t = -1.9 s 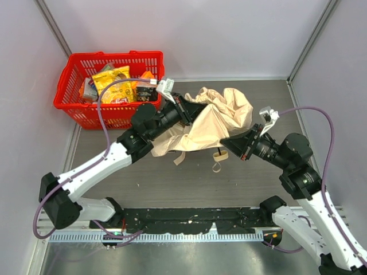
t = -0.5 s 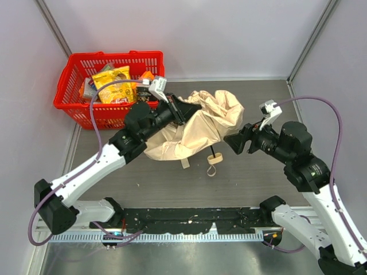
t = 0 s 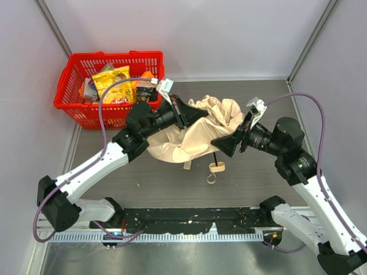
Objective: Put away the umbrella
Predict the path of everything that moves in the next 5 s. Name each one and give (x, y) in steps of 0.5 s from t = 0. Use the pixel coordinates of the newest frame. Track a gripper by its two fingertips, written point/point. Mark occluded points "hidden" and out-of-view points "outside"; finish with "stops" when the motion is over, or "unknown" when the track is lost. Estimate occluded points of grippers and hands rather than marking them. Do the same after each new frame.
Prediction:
beige folding umbrella: (198, 131) (197, 133) (198, 131) (197, 137) (200, 149) (202, 148) (210, 142) (220, 135) (232, 117) (233, 114) (235, 113)
robot's left gripper: (207, 112)/(208, 112) (215, 118)/(215, 118) (220, 118)/(220, 118) (214, 120)/(212, 130) (168, 116)/(178, 133) (184, 138)/(190, 142) (223, 130)/(223, 133) (173, 114)/(186, 124) (200, 137)/(208, 133) (214, 127)/(218, 124) (208, 129)/(208, 129)
robot's right gripper: (212, 141)/(222, 130) (212, 132)/(224, 121) (204, 130)/(209, 121) (207, 135)/(208, 131) (212, 153)/(214, 148) (214, 151)/(216, 146) (217, 142)/(220, 137) (227, 134)/(231, 131) (240, 117)/(245, 116) (240, 115)/(245, 114) (245, 113)/(250, 113)

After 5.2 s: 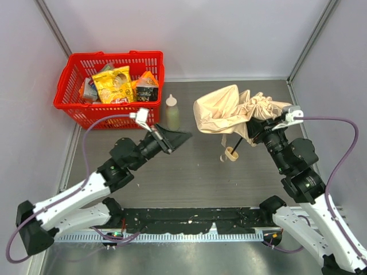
beige folding umbrella: (237, 113) (235, 117) (232, 122) (231, 122) (236, 116) (268, 83) (249, 108) (218, 137) (204, 146) (195, 153) (197, 156)
robot's left gripper: (191, 132)/(191, 132) (187, 120)/(199, 128) (207, 136)/(216, 149) (206, 132)/(206, 132) (180, 120)/(180, 120) (162, 121)/(179, 131) (153, 142)/(167, 150) (141, 146)/(154, 151) (138, 155)/(151, 154) (157, 176)/(169, 166) (169, 168)/(174, 153)
robot's right gripper: (246, 115)/(251, 114) (241, 119)/(246, 117) (235, 122)/(239, 120) (234, 125)/(239, 122) (235, 124)/(240, 121) (265, 75)/(272, 73) (223, 120)/(226, 117) (199, 156)/(201, 152) (189, 163)/(191, 159) (177, 169)/(179, 166) (176, 170)/(178, 168)

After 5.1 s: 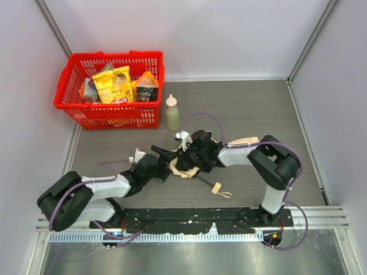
beige folding umbrella: (197, 156) (198, 156) (200, 160) (198, 161) (197, 162) (199, 163) (200, 161) (197, 159) (194, 158) (189, 157) (187, 154)
robot's left gripper: (172, 168)/(177, 153) (177, 162)/(180, 155) (177, 163)/(178, 160) (174, 165)/(176, 161) (174, 165)/(176, 161) (175, 166)/(177, 162) (173, 167)/(176, 163) (171, 166)/(173, 162) (169, 164)/(171, 160) (160, 171)/(166, 155) (165, 169)/(171, 154)
robot's right gripper: (176, 170)/(178, 168) (179, 170)/(181, 167) (179, 174)/(187, 164) (190, 151)/(203, 147) (200, 160)/(203, 160) (200, 170)/(212, 165) (174, 180)/(185, 166) (179, 175)/(189, 165) (179, 170)/(182, 168) (179, 169)/(181, 167) (177, 167)/(179, 166)

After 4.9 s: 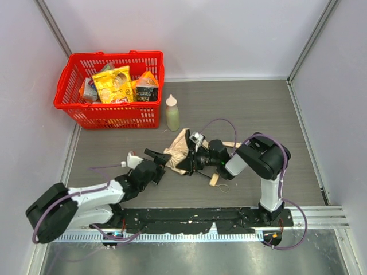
robot's left gripper: (164, 170)/(170, 155) (171, 163)/(177, 150) (173, 158)/(175, 154) (174, 162)/(176, 157) (172, 164)/(174, 160) (172, 162)/(174, 159) (167, 169)/(175, 154) (168, 164)/(177, 148) (171, 159)/(174, 154) (173, 163)/(176, 157) (173, 166)/(176, 160)
robot's right gripper: (177, 167)/(179, 166) (176, 167)/(177, 165) (177, 165)/(178, 163) (179, 165)/(189, 155) (178, 175)/(187, 160) (181, 166)/(183, 164) (179, 164)/(181, 162) (176, 168)/(178, 167) (177, 168)/(178, 166) (178, 170)/(188, 160) (176, 172)/(185, 158)

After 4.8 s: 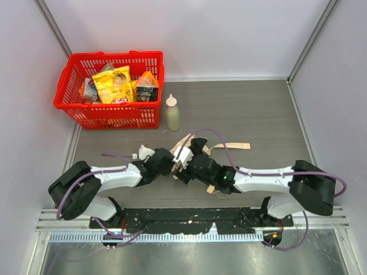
robot's left gripper: (173, 165)/(176, 159) (172, 167)/(175, 160) (173, 168)/(176, 162) (172, 168)/(174, 163) (166, 170)/(173, 154) (172, 166)/(178, 150) (171, 162)/(175, 156) (173, 164)/(176, 157) (175, 166)/(178, 159) (171, 168)/(175, 162) (171, 169)/(174, 163)
robot's right gripper: (176, 171)/(185, 157) (173, 173)/(182, 158) (177, 177)/(186, 162) (177, 169)/(179, 166) (177, 170)/(179, 167) (175, 167)/(177, 165) (175, 166)/(176, 165) (175, 168)/(184, 162) (176, 175)/(185, 161) (197, 150)/(213, 151) (213, 157)/(221, 166)

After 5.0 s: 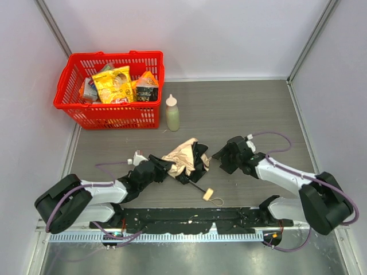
robot's right gripper: (213, 157)/(220, 166) (211, 152)/(211, 152) (195, 134)/(195, 134) (194, 130)/(194, 130) (201, 118)/(201, 119) (210, 119)/(211, 119) (207, 114)/(207, 114) (196, 102)/(197, 102) (212, 117)/(212, 117) (221, 113)/(234, 116) (181, 169)/(192, 156)

